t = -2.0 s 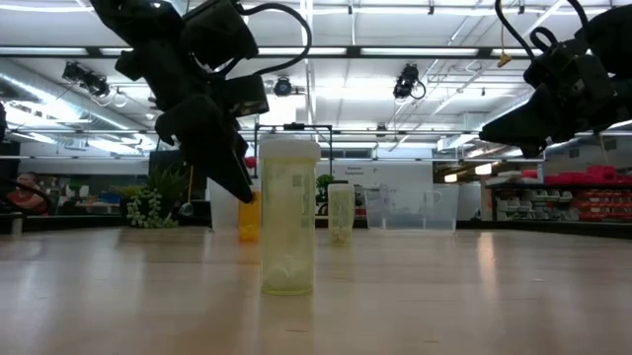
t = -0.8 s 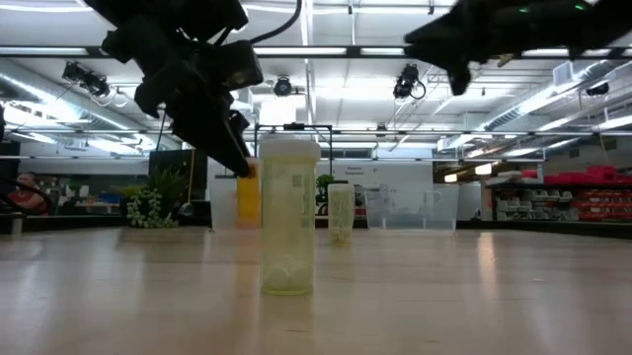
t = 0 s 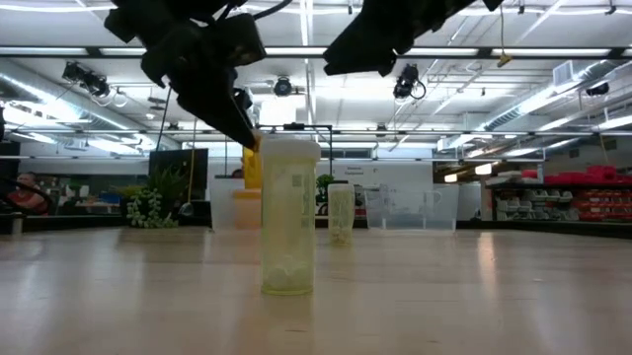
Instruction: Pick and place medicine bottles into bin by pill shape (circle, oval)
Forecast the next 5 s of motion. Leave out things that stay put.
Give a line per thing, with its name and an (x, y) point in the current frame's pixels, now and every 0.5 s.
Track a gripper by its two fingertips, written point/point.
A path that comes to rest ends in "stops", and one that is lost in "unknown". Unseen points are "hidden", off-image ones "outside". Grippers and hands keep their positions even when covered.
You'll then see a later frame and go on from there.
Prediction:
orange pill bottle: (254, 160) (265, 128) (267, 125) (272, 122) (277, 119) (280, 116) (287, 109) (294, 103) stops
robot's left gripper: (259, 150)/(253, 145) (270, 121)/(262, 115) (273, 117)/(265, 114) (280, 111)/(274, 108) (282, 109)/(277, 106) (283, 109)/(277, 106) (292, 98)/(287, 94) (296, 93)/(291, 89) stops
robot's right gripper: (325, 61)/(325, 74) (312, 95)/(318, 104) (303, 113)/(311, 120) (295, 121)/(306, 125) (295, 124)/(306, 128) (295, 117)/(305, 121) (293, 117)/(303, 121) (291, 114)/(301, 118) (289, 111)/(300, 115) stops

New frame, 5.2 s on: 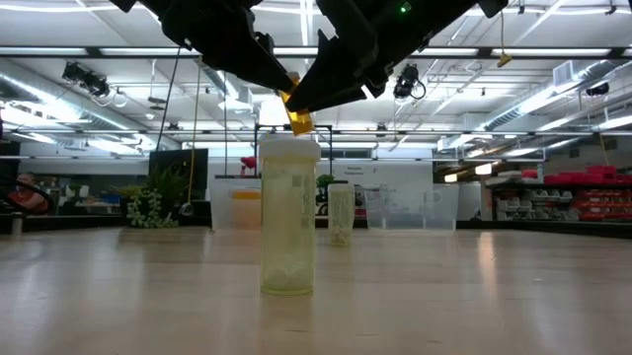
orange pill bottle: (295, 104) (304, 94) (315, 84) (312, 75) (293, 35) (283, 13) (282, 13) (283, 16) (284, 20) (308, 6) (329, 57)
robot's left gripper: (299, 92)/(291, 87) (287, 74)/(278, 66) (259, 97)/(250, 91) (263, 115)/(256, 108) (274, 105)/(274, 98) (281, 71)/(281, 58) (282, 65)/(280, 50) (282, 66)/(280, 51) (282, 69)/(279, 54) (278, 87)/(275, 74) (258, 85)/(254, 75)
robot's right gripper: (291, 111)/(298, 114) (295, 111)/(302, 114) (312, 91)/(318, 93) (308, 79)/(314, 82) (284, 36)/(290, 45) (276, 11)/(282, 22) (276, 13)/(282, 24) (278, 19)/(283, 30) (280, 23)/(285, 33) (303, 6)/(308, 16) (324, 63)/(328, 67)

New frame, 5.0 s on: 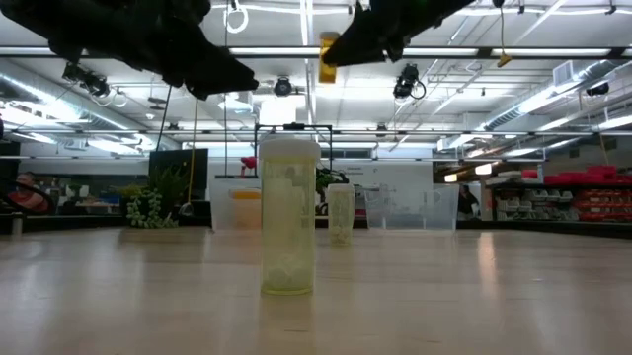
orange pill bottle: (329, 57) (351, 113) (370, 149) (378, 159) (379, 170) (380, 181) (381, 189) (381, 192) (384, 197) (389, 206) (390, 209)
robot's left gripper: (258, 85)/(254, 75) (255, 103)/(253, 100) (258, 117)/(258, 117) (260, 112)/(262, 110) stops
robot's right gripper: (324, 63)/(328, 67) (343, 126)/(347, 126) (367, 154)/(372, 153) (379, 167)/(382, 169) (373, 183)/(377, 184) (375, 184)/(380, 185) (376, 190)/(381, 191) (376, 192)/(382, 192) (375, 200)/(382, 200) (384, 207)/(392, 206) (386, 211)/(393, 210)

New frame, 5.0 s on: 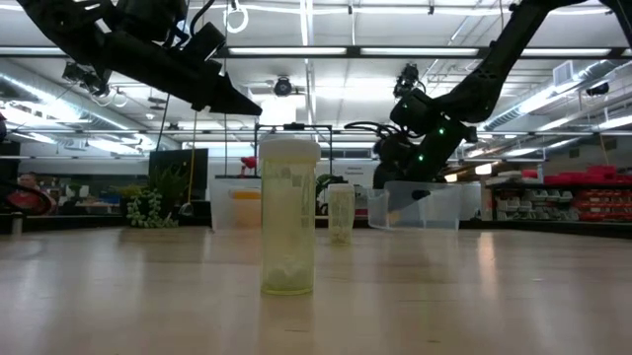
robot's right gripper: (386, 211)/(393, 210) (385, 211)/(393, 211) (385, 211)/(394, 210) (384, 208)/(393, 207) (383, 208)/(392, 207) (380, 201)/(393, 201) (381, 175)/(393, 175) (353, 159)/(363, 161) (320, 151)/(328, 159) (293, 147)/(300, 155) (271, 176)/(279, 177)

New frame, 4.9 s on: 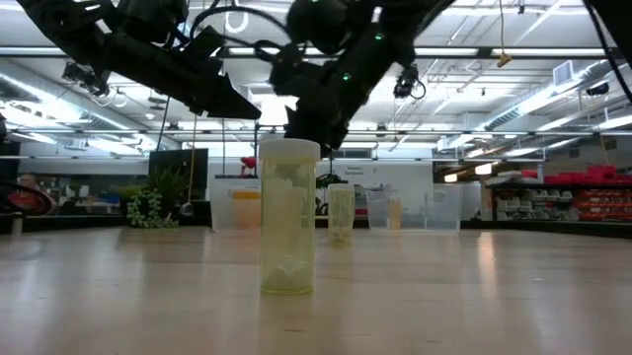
pale yellow pill bottle: hidden hidden hidden hidden hidden hidden (307, 212) (314, 184) (328, 159) (351, 160) (367, 164)
robot's left gripper: (257, 116)/(261, 115) (257, 117)/(261, 115) (255, 120)/(259, 119) (240, 130)/(245, 132) (240, 130)/(246, 132) (240, 130)/(246, 132) (240, 129)/(246, 132) (240, 130)/(246, 133) stops
robot's right gripper: (274, 173)/(282, 177) (275, 189)/(280, 189) (285, 196)/(289, 195) (290, 198)/(293, 197) (291, 199)/(294, 198) (292, 199)/(294, 198) (297, 200)/(299, 199) (308, 171)/(310, 170) (321, 143)/(324, 142) (346, 151)/(349, 150) (360, 157)/(362, 155)

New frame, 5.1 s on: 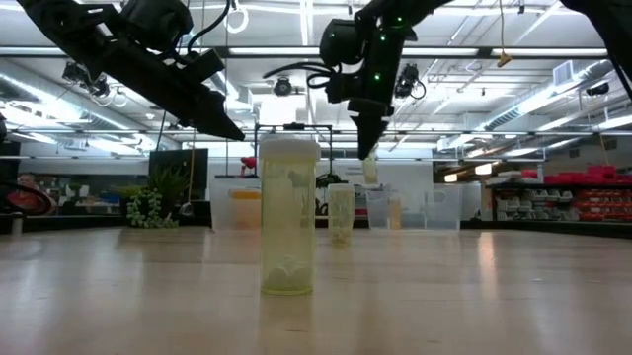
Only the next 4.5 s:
pale yellow pill bottle: (369, 165) (385, 171) (389, 175) (395, 205) (397, 212) stops
robot's right gripper: (362, 158)/(365, 156) (377, 163)/(381, 162) (381, 167)/(386, 166) (386, 199)/(391, 198) (388, 203)/(394, 203) (384, 200)/(391, 199) (380, 181)/(387, 181) (358, 159)/(363, 159) (326, 156)/(330, 161) (311, 154)/(313, 160)

